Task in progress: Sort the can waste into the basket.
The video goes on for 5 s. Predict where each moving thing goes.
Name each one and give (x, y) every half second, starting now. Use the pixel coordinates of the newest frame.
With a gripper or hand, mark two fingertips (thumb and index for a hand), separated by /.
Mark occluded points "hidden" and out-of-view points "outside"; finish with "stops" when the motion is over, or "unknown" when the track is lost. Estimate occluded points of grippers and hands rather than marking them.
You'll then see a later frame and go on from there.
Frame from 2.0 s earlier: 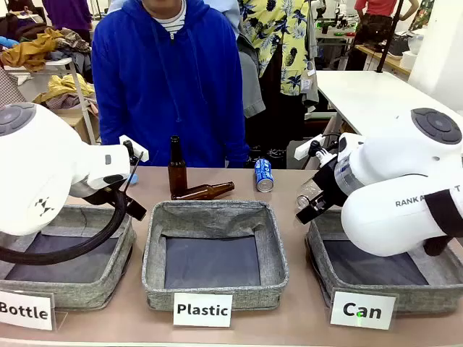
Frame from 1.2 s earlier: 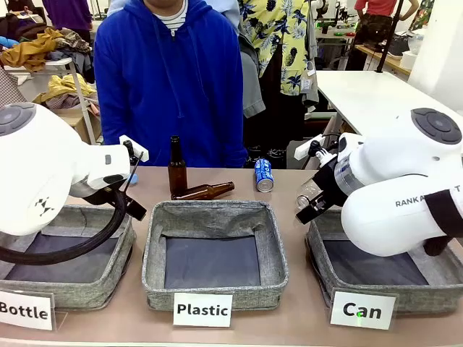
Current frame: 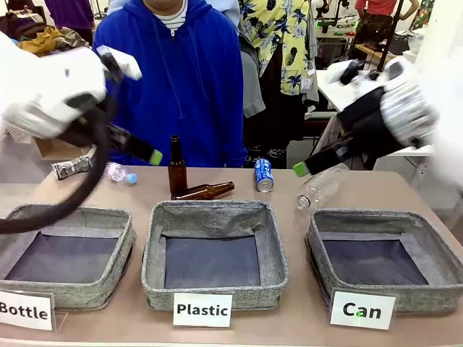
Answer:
brown glass bottle: (202, 192) (202, 192) (202, 192) (202, 192) (202, 190) (201, 186) (189, 177) (131, 176) (68, 222) (32, 249) (38, 249)
hand on the left: outside outside (146, 135)/(148, 142) (155, 143)/(156, 152) (179, 176)/(184, 187) (185, 176)/(192, 191) (179, 170)/(187, 188) (126, 169)/(124, 186) (75, 215)/(56, 222) (43, 236)/(10, 237) (71, 183)/(47, 188)
robot's left gripper: (157, 162)/(127, 148) (46, 121)/(26, 119) outside outside outside outside (11, 129)/outside (6, 138)/outside outside outside outside
robot's right gripper: (323, 156)/(297, 169) (425, 143)/(417, 129) outside outside outside stops

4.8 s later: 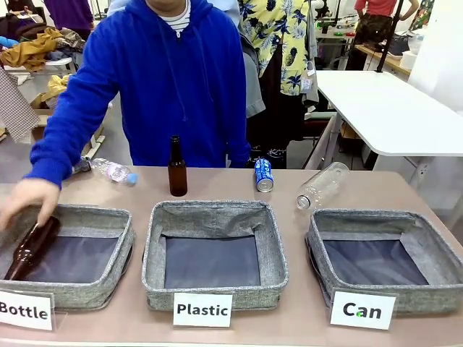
brown glass bottle: (33, 249) (46, 249) stops
large clear plastic bottle: (323, 186) (323, 186) (323, 186) (323, 186) (323, 186) (323, 186) (323, 186) (323, 186) (321, 185) (318, 184) (291, 190)
hand on the left: (41, 225)/(1, 228) (118, 119)/(114, 129) outside outside outside outside outside outside outside outside outside
hand on the right: outside outside outside outside outside outside (221, 143)/(223, 150) (293, 160)/(312, 166) (298, 167)/(320, 175) (302, 174)/(329, 184) (285, 185)/(308, 197)
robot's left gripper: outside outside (9, 131)/(13, 120) (43, 153)/(46, 143) (55, 160)/(58, 151) (69, 166)/(69, 155) (77, 173)/(77, 165) (78, 171)/(78, 168) (57, 148)/(57, 145) outside outside

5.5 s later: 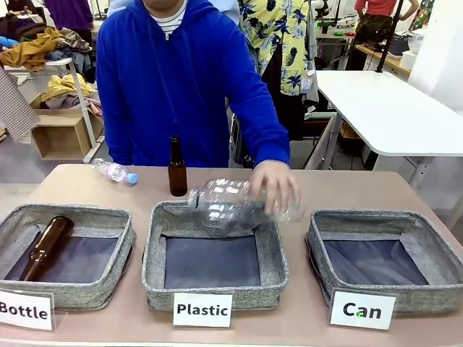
large clear plastic bottle: (246, 201) (220, 245) (213, 274) (209, 261) (207, 257) (208, 260) (209, 263) stops
crushed black can: hidden (20, 174) (109, 174) (53, 177) (95, 186) (203, 199) (311, 211) (358, 229) (370, 250) (395, 265) (393, 256)
hand on the left: outside outside outside outside outside outside outside outside outside (124, 167)/(111, 179) (122, 158)/(115, 172)
hand on the right: (253, 199)/(268, 213) (214, 231)/(223, 250) (211, 229)/(223, 243) (228, 144)/(232, 142) outside outside outside outside outside outside outside
robot's left gripper: outside (26, 186)/(33, 174) (122, 187)/(127, 176) (58, 187)/(65, 175) (71, 194)/(79, 181) (224, 193)/(229, 181) (346, 219)/(348, 206) (371, 236)/(373, 223) (368, 242)/(374, 218) (367, 243)/(376, 212) (378, 245)/(376, 212)

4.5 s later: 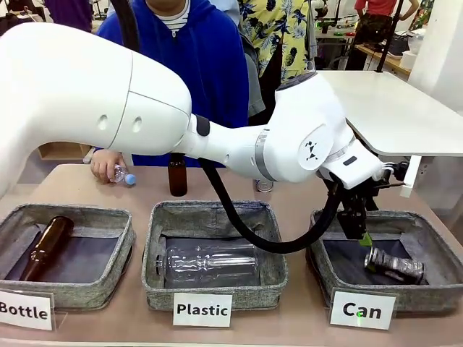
small plastic bottle with blue cap: (114, 173) (113, 164) (130, 163) (172, 179) (202, 219) (208, 245) stops
crushed black can: (395, 265) (393, 256) (392, 251) stops
hand on the left: (124, 167)/(111, 179) (122, 158)/(115, 172) (135, 158)/(130, 173) (172, 175)/(167, 191) (199, 202)/(201, 220) (200, 195)/(195, 215) outside outside outside outside (148, 146)/(146, 154)
robot's left gripper: (367, 243)/(376, 212) (378, 245)/(376, 212) (358, 203)/(349, 172) (365, 216)/(361, 180) (373, 239)/(369, 202) (371, 224)/(362, 191) (301, 179)/(292, 157) (145, 139)/(157, 132) outside/(20, 150) outside outside/(0, 154)
robot's right gripper: outside outside outside outside outside outside outside (438, 195)/(457, 175) (373, 190)/(387, 171) (369, 184)/(382, 162) (369, 187)/(383, 165)

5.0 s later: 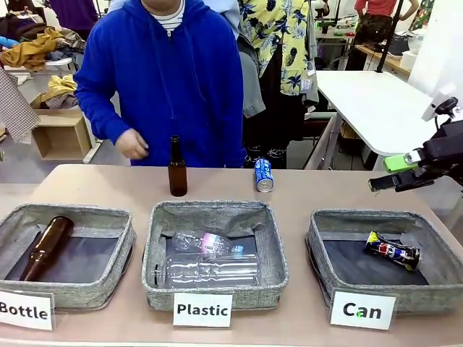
brown glass bottle: (177, 168) (177, 168) (177, 168) (139, 165) (107, 169) (96, 200) (85, 231) (83, 249) (96, 250) stops
hand on the left: (148, 146)/(146, 154) (171, 150)/(161, 164) (189, 167)/(183, 172) (154, 163)/(138, 172) (123, 166)/(98, 177) (111, 195)/(81, 204) (99, 224)/(63, 232) (98, 205)/(71, 213) (127, 146)/(124, 151) outside outside
robot's left gripper: outside/(0, 154) outside outside/(0, 155) outside outside outside outside outside outside (10, 200)/(27, 212) outside/(8, 202)
robot's right gripper: (369, 187)/(383, 165) (362, 184)/(362, 167) (314, 154)/(286, 138) (313, 152)/(283, 137) (294, 151)/(265, 141) (277, 155)/(251, 146) (278, 166)/(252, 160) (276, 179)/(252, 173) (273, 182)/(248, 178) (265, 183)/(256, 181) (263, 183)/(260, 182)

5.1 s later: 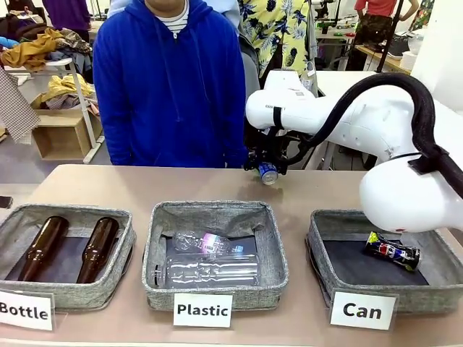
crushed black can: (392, 251) (392, 251) (392, 251) (392, 251) (392, 251) (390, 253) (387, 258) (384, 262) stops
blue can: (266, 168) (298, 134) (367, 158) (396, 196) (395, 198) (387, 215) (374, 243) (361, 270) stops
robot's right gripper: (265, 182)/(259, 181) (291, 154)/(291, 154) (368, 187)/(368, 187) (389, 214)/(389, 214) (385, 209)/(388, 217) (382, 205)/(391, 227) (365, 206)/(378, 222) (357, 177)/(387, 166) (327, 151)/(342, 119) (328, 151)/(346, 119) (330, 152)/(348, 120)

